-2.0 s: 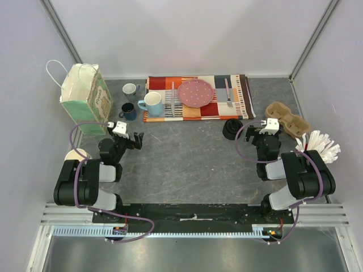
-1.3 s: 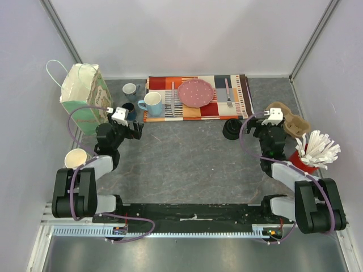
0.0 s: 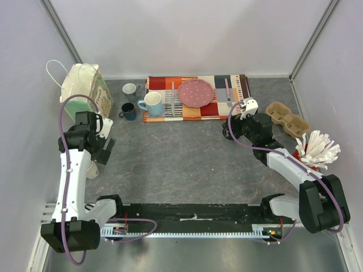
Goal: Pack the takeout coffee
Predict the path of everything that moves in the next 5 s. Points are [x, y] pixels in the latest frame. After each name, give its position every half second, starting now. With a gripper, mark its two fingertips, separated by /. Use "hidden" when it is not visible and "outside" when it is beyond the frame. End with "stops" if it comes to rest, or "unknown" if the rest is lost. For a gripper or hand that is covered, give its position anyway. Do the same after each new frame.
white paper cup: [81, 163] [81, 162] [81, 160] [90, 155] [116, 140] [132, 126] stops
white paper cup: [83, 164] [83, 164] [83, 162] [92, 157] [117, 142] [133, 128] [136, 125] stops
stack of white paper cups: [85, 166] [85, 165] [85, 164] [93, 159] [119, 144] [134, 130] [137, 128] stops
robot's left gripper: [82, 154]/[102, 161] [78, 159]/[96, 164] [89, 161]/[97, 164] [96, 160]/[97, 160] [124, 145]/[124, 145] [138, 131]/[138, 132] [136, 124]/[141, 130] [136, 124]/[138, 127] [136, 125]/[136, 125] [134, 122]/[134, 122] [135, 123]/[135, 123]
robot's right gripper: [223, 124]/[239, 119] [222, 126]/[238, 121] [221, 128]/[238, 122] [221, 129]/[238, 123] [220, 130]/[237, 124] [219, 131]/[236, 124] [219, 131]/[235, 124] [219, 133]/[235, 125] [218, 133]/[234, 125] [211, 131]/[226, 123] [158, 120]/[169, 119]

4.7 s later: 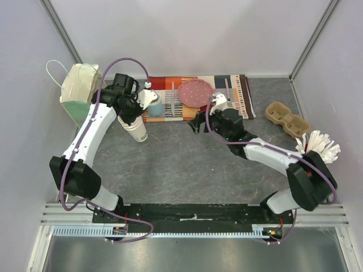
white paper cup: [133, 125] [136, 126] [137, 127] [136, 126] [137, 124] [135, 115] [140, 107] [165, 122] [187, 145] [190, 146] [191, 146]
robot's left gripper: [134, 121]/[134, 121] [138, 126]/[138, 126] [141, 126]/[141, 126] [141, 123]/[141, 123] [138, 116]/[138, 116] [131, 106]/[131, 106] [133, 102]/[133, 102] [172, 125]/[172, 125] [191, 147]/[191, 147] [191, 142]/[192, 158] [145, 108]/[156, 123]
robot's right gripper: [188, 122]/[203, 115] [148, 119]/[158, 121] [146, 120]/[153, 124] [146, 122]/[152, 126] [146, 122]/[153, 125] [146, 121]/[154, 123] [159, 100]/[169, 103] [222, 90]/[235, 95] [233, 98]/[247, 104] [234, 99]/[247, 105] [201, 106]/[214, 108]

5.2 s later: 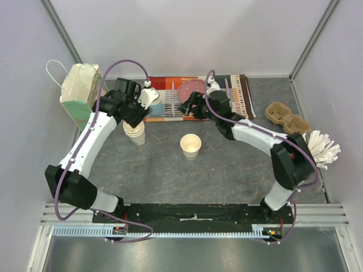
white paper cup: [134, 129] [134, 129] [134, 129] [134, 129] [133, 128] [132, 126] [132, 126] [132, 129] [131, 129] [129, 131] [128, 122]
robot's left gripper: [131, 114]/[139, 122] [135, 123]/[141, 128] [138, 124]/[142, 128] [139, 125]/[143, 129] [140, 129]/[140, 129] [138, 127]/[138, 127] [137, 129]/[137, 129] [136, 129]/[138, 131] [137, 130]/[137, 130] [136, 127]/[136, 127] [134, 121]/[134, 121]
robot's right gripper: [178, 108]/[190, 110] [154, 117]/[164, 118] [149, 125]/[156, 127] [144, 125]/[150, 127] [143, 127]/[149, 129] [142, 127]/[148, 129] [143, 127]/[150, 130] [142, 127]/[149, 130] [141, 126]/[147, 130] stops

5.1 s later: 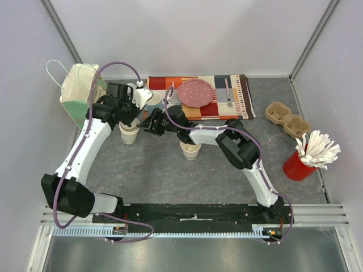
white paper cup: [128, 120] [118, 112] [127, 108] [147, 135] [152, 138] stops
robot's left gripper: [133, 117]/[133, 117] [123, 111]/[123, 111] [132, 105]/[132, 105] [156, 135]/[156, 135] [159, 139]/[159, 139] [160, 143]/[162, 145] [153, 131]/[159, 140] [151, 130]/[157, 139] stops
robot's right gripper: [139, 127]/[145, 130] [137, 125]/[144, 128] [157, 101]/[166, 102] [220, 96]/[235, 99] [233, 108]/[247, 112] [234, 114]/[246, 117] [230, 114]/[239, 116] [229, 116]/[235, 117] [228, 118]/[233, 119] [237, 115]/[246, 119] [233, 120]/[240, 124]

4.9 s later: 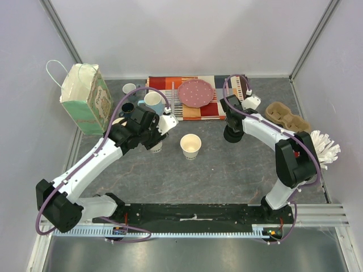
black cup lid: [234, 130] [234, 129] [235, 129] [235, 127] [232, 123] [212, 129] [191, 142] stops
robot's left gripper: [150, 131]/[156, 141] [150, 131]/[156, 141] [150, 132]/[156, 141] [150, 132]/[155, 142] [150, 131]/[155, 141] [143, 125]/[151, 134] [135, 120]/[144, 127] stops
robot's right gripper: [234, 119]/[241, 124] [231, 120]/[236, 123] [229, 121]/[234, 124] [232, 121]/[232, 121] [234, 118]/[234, 118] [202, 123]/[202, 123] [186, 146]/[186, 146] [183, 140]/[183, 140] [186, 144]/[186, 144] [186, 145]/[186, 145] [184, 147]/[189, 142]

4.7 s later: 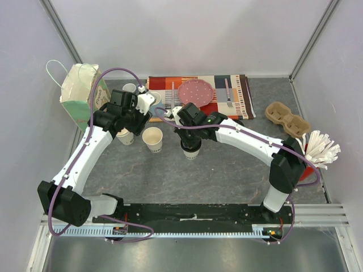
robot's left gripper: [135, 121]/[144, 128] [136, 122]/[144, 129] [145, 125]/[149, 130] [184, 135]/[184, 135] [191, 136]/[191, 136] [190, 138]/[190, 138] [185, 138]/[185, 138] [185, 144]/[185, 144] [183, 137]/[183, 137] [182, 143]/[182, 143] [181, 141]/[181, 141]
robot's right gripper: [186, 145]/[186, 144] [183, 147]/[190, 141] [187, 138]/[187, 138] [197, 130]/[197, 130] [197, 141]/[197, 141] [197, 139]/[197, 139] [188, 137]/[188, 137] [188, 138]/[188, 138] [186, 134]/[186, 134] [188, 139]/[188, 139] [189, 139]/[189, 139]

